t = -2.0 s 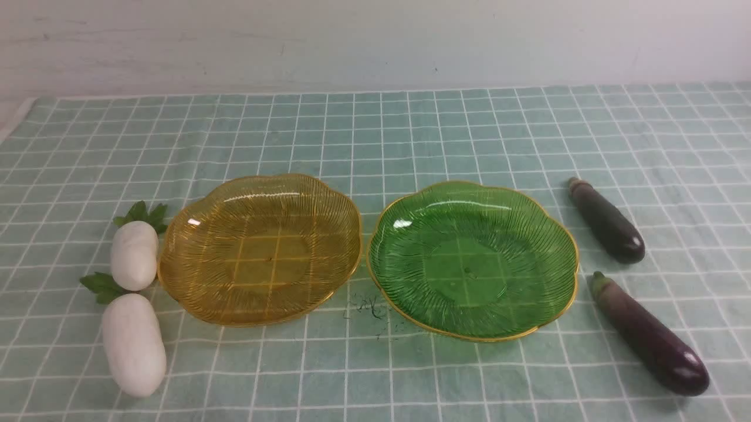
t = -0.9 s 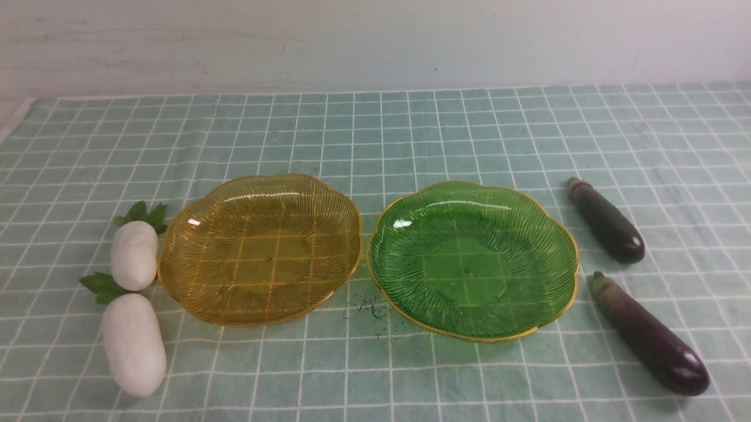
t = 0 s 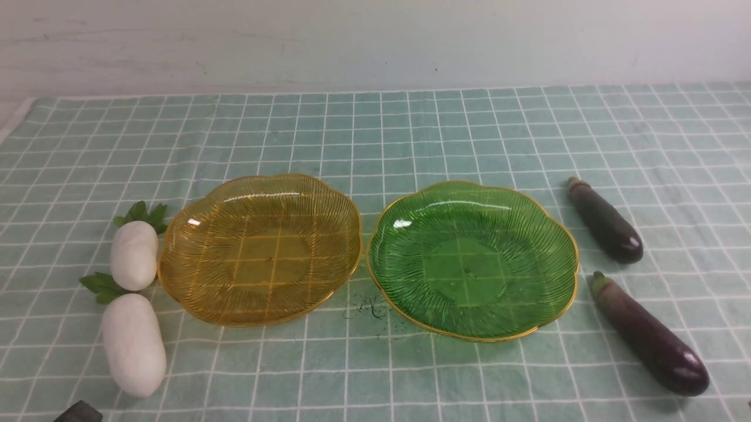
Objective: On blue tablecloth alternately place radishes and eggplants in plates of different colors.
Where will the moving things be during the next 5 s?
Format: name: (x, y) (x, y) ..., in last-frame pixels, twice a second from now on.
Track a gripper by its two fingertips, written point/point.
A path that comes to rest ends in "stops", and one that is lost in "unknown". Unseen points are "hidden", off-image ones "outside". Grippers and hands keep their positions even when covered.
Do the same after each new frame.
large purple eggplant with green stem: (652, 336) (652, 336) (652, 336) (652, 336) (660, 330) (655, 303) (577, 226) (494, 258) (467, 274) (505, 285) (505, 285)
robot's left gripper: (98, 413)/(98, 413) (87, 378)/(87, 378) outside outside outside outside outside outside stops
robot's right gripper: outside outside (743, 353)/(745, 354) (687, 320)/(709, 319) (649, 357)/(703, 348) (662, 347)/(702, 341) (532, 240)/(565, 245) (484, 283)/(517, 287) (494, 252)/(534, 248) (583, 197)/(624, 176) (602, 230)/(644, 215)

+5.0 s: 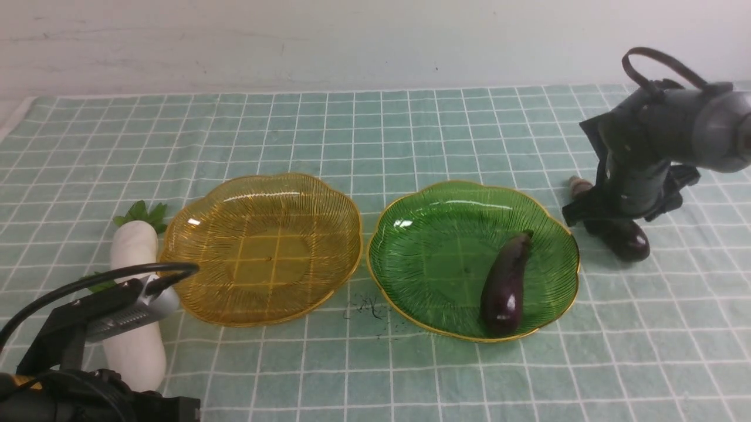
dark eggplant with brownish stem: (614, 222) (615, 213) (537, 173) (474, 241) (429, 271) (450, 273) (467, 274) stops
white radish with green leaves: (130, 338) (130, 338) (130, 338) (130, 338) (130, 338) (130, 338) (128, 340) (114, 349) (171, 287) (250, 247) (278, 253)
white radish with green leaves: (135, 249) (135, 249) (135, 249) (135, 249) (135, 249) (135, 249) (135, 249) (135, 250) hidden (148, 230) (148, 230)
robot's left gripper: outside outside outside outside outside (120, 361)/(155, 349) (106, 347)/(140, 335) (110, 380)/(156, 365) (94, 318)/(142, 311) (250, 279)/(288, 276) (252, 268)/(302, 263)
robot's right gripper: (602, 230)/(644, 215) (605, 236)/(637, 227) (531, 194)/(563, 194) (465, 259)/(497, 258) (463, 228)/(513, 225) (618, 312)/(672, 285) (655, 400)/(708, 368) (654, 398)/(707, 367) (643, 380)/(696, 350) (640, 377)/(692, 346) (639, 376)/(691, 345)

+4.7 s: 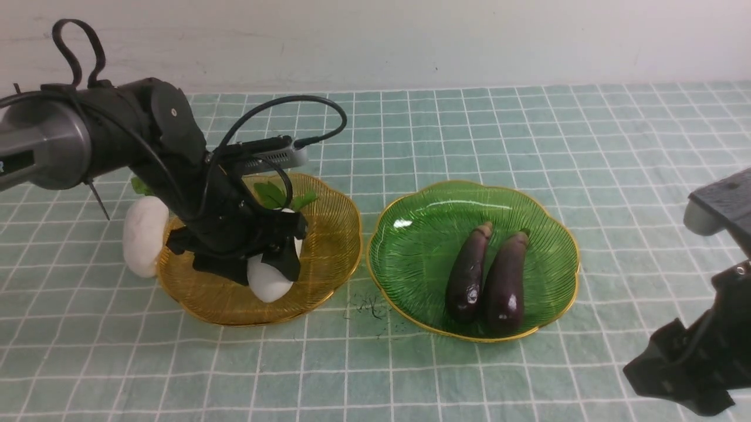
white radish with green leaves: (276, 249) (279, 257) (282, 264) stops
white radish with green leaves: (148, 230) (148, 230) (147, 231) (143, 234) (130, 214) (156, 218) (202, 237) (244, 254) stops
robot's left gripper: (255, 277)/(295, 274) (229, 221)/(278, 218) (96, 206)/(145, 193) (115, 233)/(159, 220) (118, 233)/(154, 225) (126, 201)/(166, 193) (192, 263)/(231, 263) (201, 259)/(246, 260) (201, 259)/(246, 260) (206, 260)/(231, 261) (209, 260)/(209, 260)
robot's right gripper: (639, 377)/(691, 346) (639, 376)/(691, 345) (635, 377)/(686, 347) (634, 377)/(685, 348) (634, 377)/(685, 348) (635, 380)/(686, 350) (631, 373)/(681, 345) outside outside outside outside

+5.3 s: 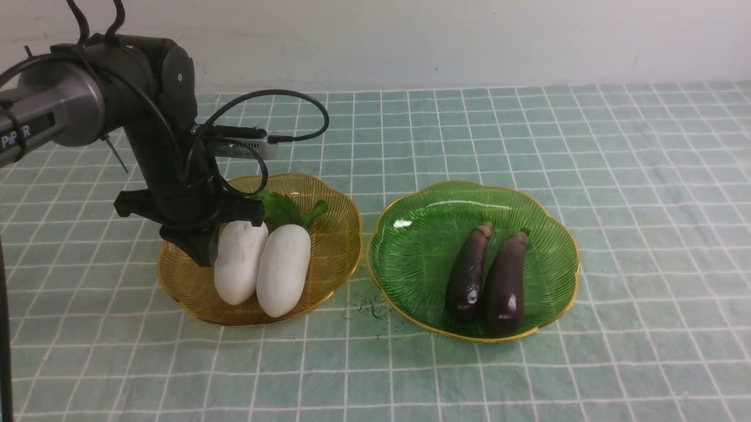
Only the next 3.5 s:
robot's left gripper: (209, 260)/(209, 260) (189, 189)/(189, 189) (106, 95)/(106, 95) outside outside outside (11, 374)/(11, 374) outside

